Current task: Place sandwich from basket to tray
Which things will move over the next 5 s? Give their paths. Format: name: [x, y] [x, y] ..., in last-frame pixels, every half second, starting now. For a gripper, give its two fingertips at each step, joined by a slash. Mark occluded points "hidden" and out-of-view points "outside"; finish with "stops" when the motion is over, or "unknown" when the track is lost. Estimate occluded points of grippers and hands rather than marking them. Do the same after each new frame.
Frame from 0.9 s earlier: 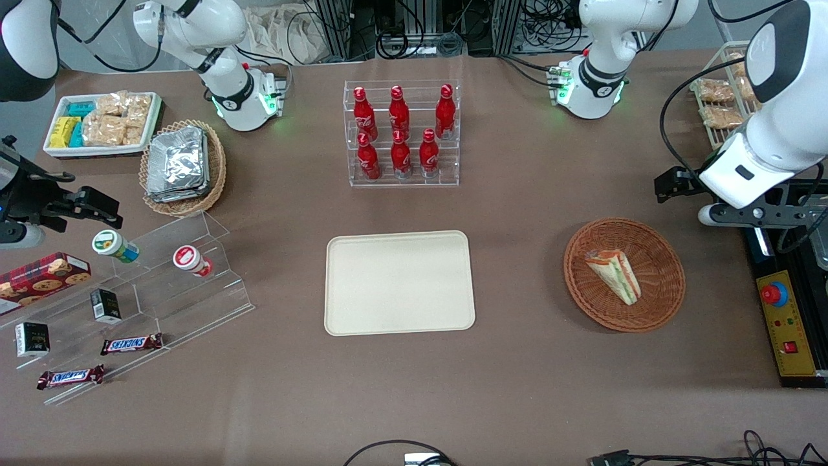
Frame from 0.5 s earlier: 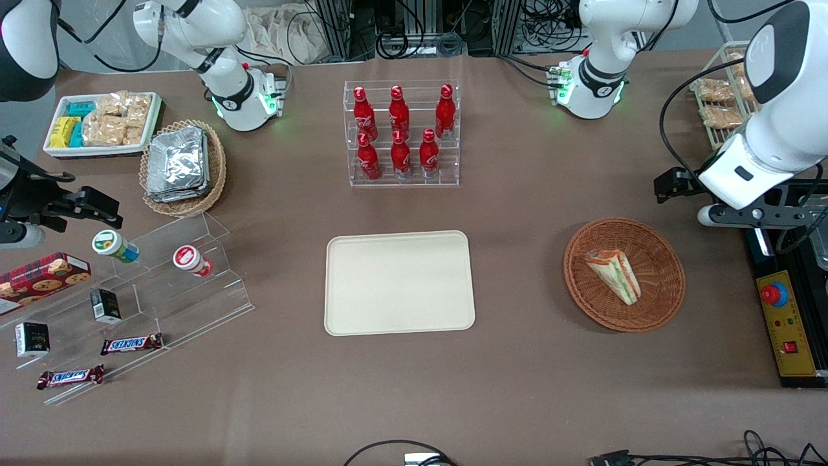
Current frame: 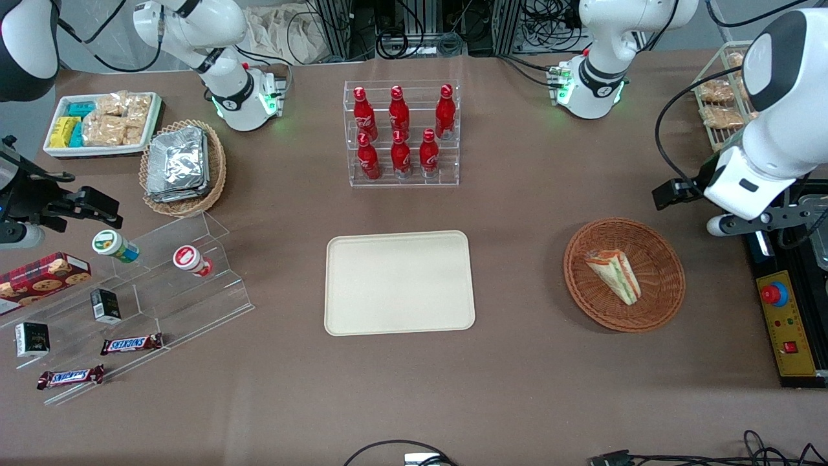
triangular sandwich: [616, 274] [616, 274] [616, 274] [616, 274] [616, 273] [610, 267] [573, 263] [512, 263] [459, 263] hidden hidden
gripper: [660, 206]/[707, 197] [644, 234]/[681, 216] [618, 267]/[650, 249] [604, 277]/[632, 258] [605, 273]/[621, 262] [617, 258]/[627, 254] [554, 246]/[564, 247] [490, 254]/[496, 255] [457, 262]/[463, 263] [463, 270]/[469, 271] [457, 273]/[463, 273]

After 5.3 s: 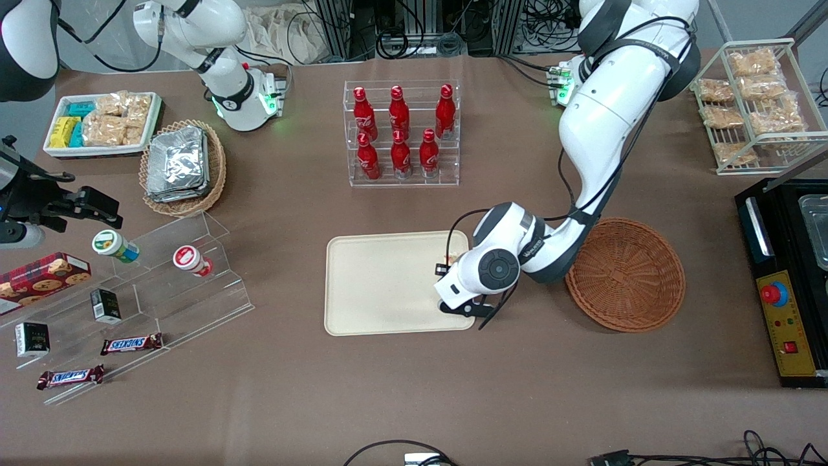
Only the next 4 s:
gripper: [452, 273]/[458, 274] [444, 278]/[466, 281] [485, 277]/[525, 278] [598, 239]/[647, 236] [669, 207]/[722, 209] [651, 192]/[702, 193] [650, 185]/[700, 185] [655, 190]/[706, 190] [658, 198]/[710, 200]

